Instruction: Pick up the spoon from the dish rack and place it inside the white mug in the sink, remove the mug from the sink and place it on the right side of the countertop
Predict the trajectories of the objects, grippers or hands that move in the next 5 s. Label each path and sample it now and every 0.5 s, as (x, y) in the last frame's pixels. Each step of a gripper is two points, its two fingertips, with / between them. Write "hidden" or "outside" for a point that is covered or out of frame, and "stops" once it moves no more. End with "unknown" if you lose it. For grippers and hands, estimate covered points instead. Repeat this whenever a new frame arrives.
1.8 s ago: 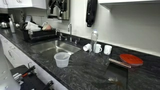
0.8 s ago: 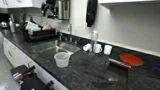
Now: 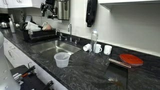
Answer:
gripper: (53, 19)/(44, 17) (42, 19)/(33, 15) (40, 24)/(32, 20) (40, 23)/(32, 20) (38, 25)/(30, 21) (39, 27)/(33, 23) (38, 26)/(32, 23) (36, 28)/(30, 24) (35, 30)/(29, 26) (34, 31)/(28, 27) (33, 30)/(26, 26)

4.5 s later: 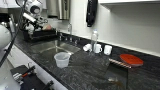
metal spoon: (25, 31) (25, 31) (25, 31) (25, 31) (25, 31) (25, 31) (25, 30) (25, 30) (25, 27) (27, 24) (32, 23)
gripper: (34, 31)/(28, 27) (33, 30)/(27, 26) (32, 31)/(26, 27) (33, 31)/(26, 27) (32, 31)/(28, 28) (31, 30)/(30, 30) (30, 29)/(29, 29) (29, 26)/(29, 26) (30, 22)/(30, 22) (31, 18)/(30, 17) (31, 14)/(31, 13)

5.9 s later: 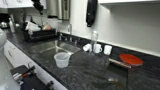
metal spoon: (42, 22) (45, 28) (45, 28) (49, 29) (58, 33) (61, 38) (63, 40) (63, 40) (64, 41) (66, 43) (67, 45)
gripper: (42, 15)/(42, 15) (45, 19)/(45, 19) (45, 19)/(44, 19) (48, 20)/(48, 20) (57, 23)/(57, 23) (60, 29)/(60, 29) (63, 32)/(63, 32) (63, 32)/(63, 32) (63, 32)/(63, 32) (67, 36)/(67, 36) (67, 38)/(67, 38)

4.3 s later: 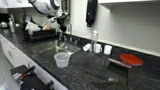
metal spoon: (65, 42) (67, 44) (66, 46) (66, 49) (67, 51) (67, 53) stops
gripper: (66, 35)/(65, 35) (68, 37)/(67, 37) (66, 40)/(66, 40) (67, 42)/(67, 42) (67, 44)/(67, 44) (67, 46)/(67, 46) (69, 45)/(66, 45) (70, 42)/(65, 42) (70, 43)/(65, 43) (69, 45)/(64, 44) (64, 52)/(61, 50)

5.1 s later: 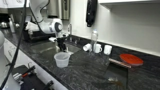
gripper: (64, 53)/(61, 51) (64, 52)/(61, 51) (64, 54)/(61, 52) (66, 56)/(62, 54) (67, 58)/(63, 56) (66, 60)/(62, 58) (68, 59)/(64, 57) (65, 61)/(64, 60) (65, 61)/(64, 60) (65, 61)/(64, 60) (65, 57)/(64, 57)

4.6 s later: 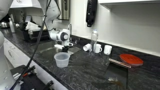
metal spoon: hidden hidden hidden (67, 44) (70, 42) (72, 43) (73, 44) (74, 45) (72, 47) (72, 48) (72, 49)
white mug: (68, 57) (68, 53) (67, 50) (67, 47) (70, 45) (73, 45) (75, 47) (76, 49) (74, 50) (73, 51) (73, 52)
gripper: (65, 60)/(64, 60) (65, 56)/(64, 56) (63, 54)/(63, 54) (62, 51)/(62, 51) (65, 50)/(65, 49) (67, 50)/(67, 49) (70, 51)/(70, 50) (70, 52)/(70, 51) (68, 52)/(68, 51) (66, 53)/(66, 53) (66, 54)/(67, 53)

